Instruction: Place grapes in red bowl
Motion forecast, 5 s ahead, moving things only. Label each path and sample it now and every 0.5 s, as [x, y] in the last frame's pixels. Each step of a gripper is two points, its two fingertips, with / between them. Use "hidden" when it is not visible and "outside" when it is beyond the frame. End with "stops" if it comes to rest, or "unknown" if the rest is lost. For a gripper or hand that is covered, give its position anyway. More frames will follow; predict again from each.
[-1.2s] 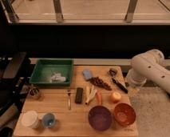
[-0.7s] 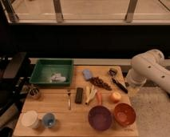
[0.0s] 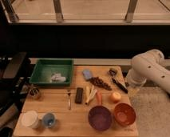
robot's right gripper: [131, 97]/[127, 81] [131, 97]/[127, 81] [131, 97]/[127, 81] [130, 97]/[126, 81] [117, 94]/[116, 79] [109, 91]/[109, 77] [109, 91]/[109, 76] [107, 85]/[108, 72] [104, 86]/[105, 74] [102, 88]/[103, 77] [100, 85]/[100, 82]

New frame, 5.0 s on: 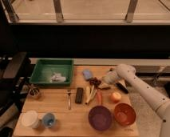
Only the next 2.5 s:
bunch of dark grapes: [99, 83] [104, 81] [115, 81] [127, 92] [134, 106] [130, 113]
robot's right gripper: [100, 85]/[100, 82] [104, 80]/[104, 79] [116, 80]/[116, 79] [127, 91]/[127, 90] [135, 106]/[135, 103] [130, 119]/[131, 104]

